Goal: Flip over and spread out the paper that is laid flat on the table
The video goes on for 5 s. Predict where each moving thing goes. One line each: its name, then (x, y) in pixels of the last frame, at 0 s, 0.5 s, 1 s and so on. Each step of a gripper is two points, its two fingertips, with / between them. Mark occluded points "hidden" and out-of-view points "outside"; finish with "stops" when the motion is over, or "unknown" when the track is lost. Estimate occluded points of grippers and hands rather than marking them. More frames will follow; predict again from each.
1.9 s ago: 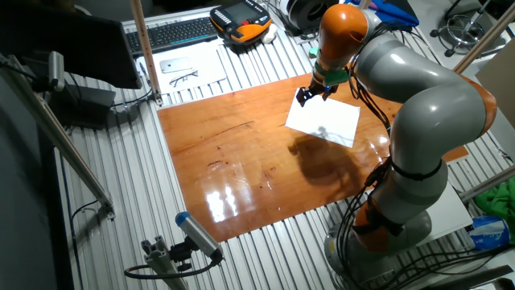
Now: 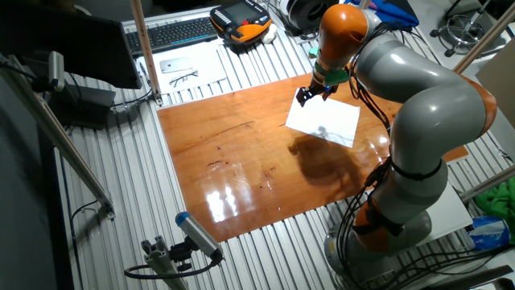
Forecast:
gripper: (302, 105)/(322, 100) (302, 105)/(322, 100) (302, 105)/(322, 100) (305, 106)/(318, 101) (308, 105)/(314, 103) (313, 102)/(313, 102) (319, 101)/(319, 101) (330, 99)/(330, 99) (339, 99)/(339, 99) (345, 103)/(345, 103) (347, 105)/(347, 105)

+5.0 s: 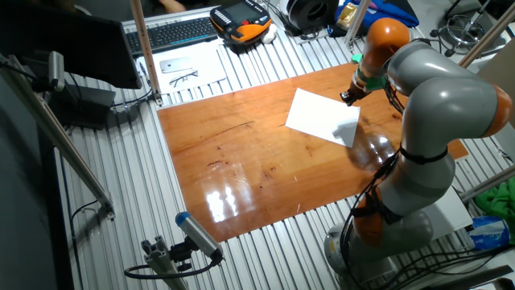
gripper: (347, 105)/(347, 105) (346, 107)/(346, 107) (346, 107)/(346, 107) (346, 107)/(346, 107) (347, 106)/(347, 106) (354, 105)/(354, 105) (361, 104)/(361, 104) stops

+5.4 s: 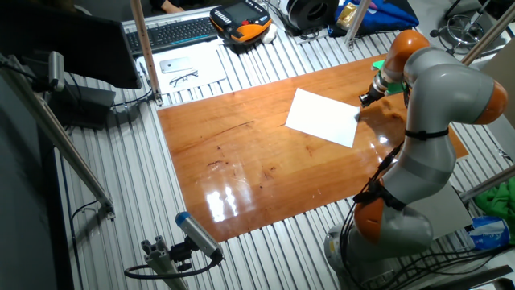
white paper sheet: (323, 118) (323, 118) (323, 118) (323, 118) (323, 118) (323, 118) (323, 118) (324, 118) (324, 118) (325, 118) (335, 119)

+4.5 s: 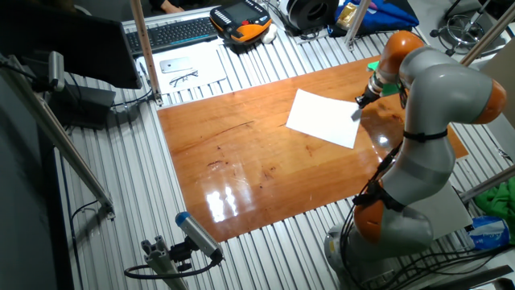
white paper sheet: (325, 118) (335, 119) (343, 119) (351, 119) (354, 120) stops
gripper: (359, 107)/(359, 107) (368, 102)/(368, 102) (375, 98)/(375, 98) (383, 98)/(383, 98) stops

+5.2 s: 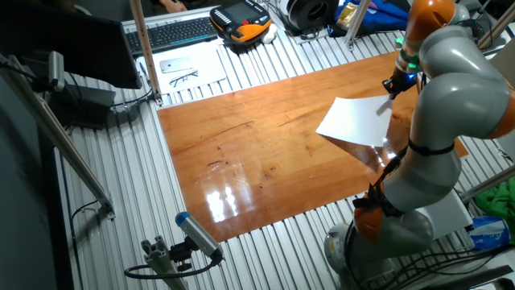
white paper sheet: (357, 120) (370, 121) (380, 121) (388, 122) (390, 125) (381, 126) (364, 126) (353, 126) (351, 126) (356, 125) (366, 124)
gripper: (390, 98)/(390, 98) (402, 96)/(402, 96) (412, 98)/(412, 98) (418, 98)/(418, 98) (415, 101)/(415, 101) (397, 102)/(397, 102) (383, 107)/(383, 107) (381, 110)/(381, 110) (381, 109)/(381, 109) (387, 107)/(387, 107) (401, 100)/(401, 100)

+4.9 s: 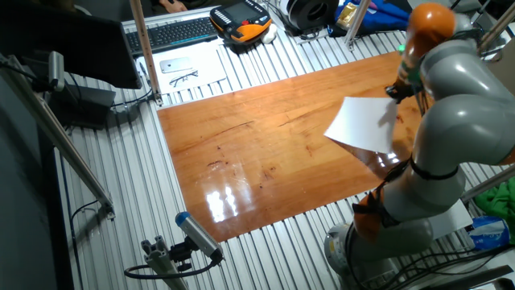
white paper sheet: (363, 124) (377, 123) (386, 122) (388, 122) (389, 122) (389, 120) (389, 119) (391, 118) (393, 115) (398, 108) (386, 108)
gripper: (396, 102)/(396, 102) (409, 99)/(409, 99) (415, 97)/(415, 97) (416, 97)/(416, 97) (416, 97)/(416, 97) (416, 97)/(416, 97) (415, 97)/(415, 97) (415, 97)/(415, 97) (417, 89)/(417, 89) (415, 81)/(415, 81) (406, 82)/(406, 82)

